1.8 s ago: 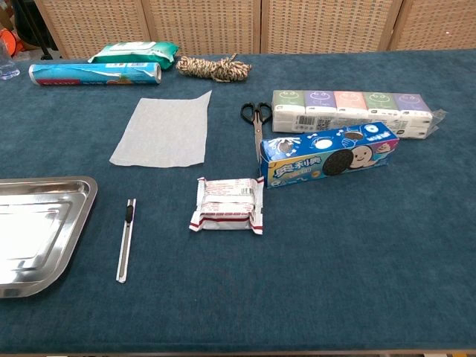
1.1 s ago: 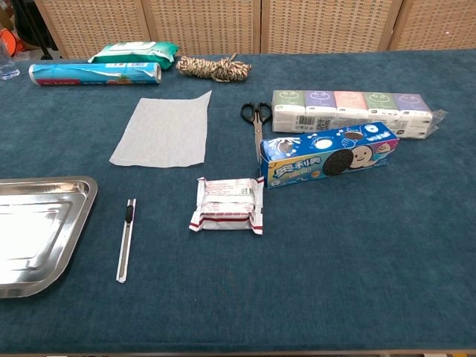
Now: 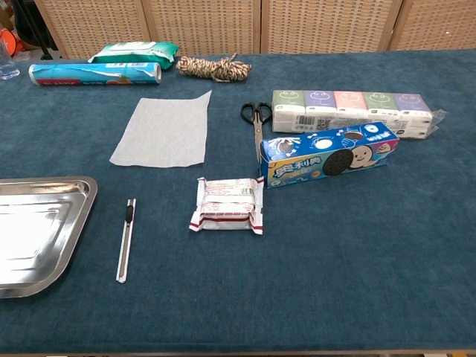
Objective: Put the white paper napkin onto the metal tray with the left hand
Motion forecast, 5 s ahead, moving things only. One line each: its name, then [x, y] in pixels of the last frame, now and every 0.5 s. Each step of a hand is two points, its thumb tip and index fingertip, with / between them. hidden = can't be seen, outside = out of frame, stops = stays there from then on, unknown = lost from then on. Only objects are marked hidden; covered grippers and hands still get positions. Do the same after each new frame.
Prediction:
white paper napkin: [165, 132] [165, 132] [165, 132] [165, 132] [165, 132] [165, 132] [165, 132] [164, 132] [163, 133] [164, 132] [160, 121]
left robot hand: outside outside outside [128, 135]/[128, 89] [155, 146]/[162, 104] [159, 162]/[172, 124] [161, 168]/[174, 135] [162, 172]/[175, 144] [159, 170]/[172, 153] [154, 159]/[161, 154] [146, 134]/[149, 130]

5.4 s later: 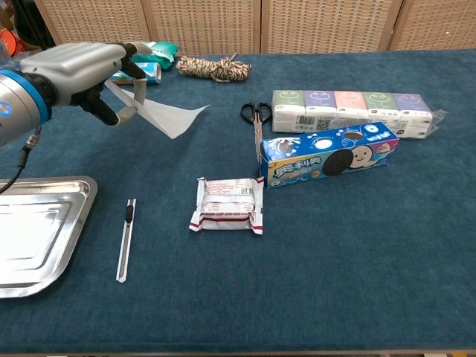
white paper napkin: [155, 110] [134, 95] [136, 100] [121, 110] [69, 129] [39, 185] [25, 221] [19, 224] [11, 230] [4, 232] [4, 228]
left robot hand: [135, 109]/[138, 104] [118, 75]/[120, 71] [103, 59]/[106, 54] [79, 66]/[83, 61] [16, 95]/[20, 88] outside outside outside outside outside outside

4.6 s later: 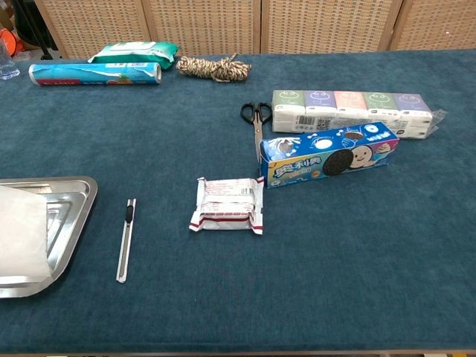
white paper napkin: [5, 231] [4, 228] [6, 230] [7, 232] [21, 225] stops
left robot hand: outside outside outside outside outside outside outside [0, 227]/[17, 186] [0, 241]/[21, 201] [0, 251]/[16, 216] [0, 259]/[13, 226]

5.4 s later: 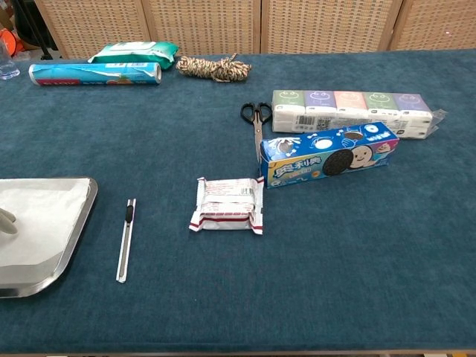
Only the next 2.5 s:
left robot hand: [0, 263]/[16, 231] [0, 269]/[17, 238] [0, 272]/[12, 242] [0, 227]/[16, 186] outside outside

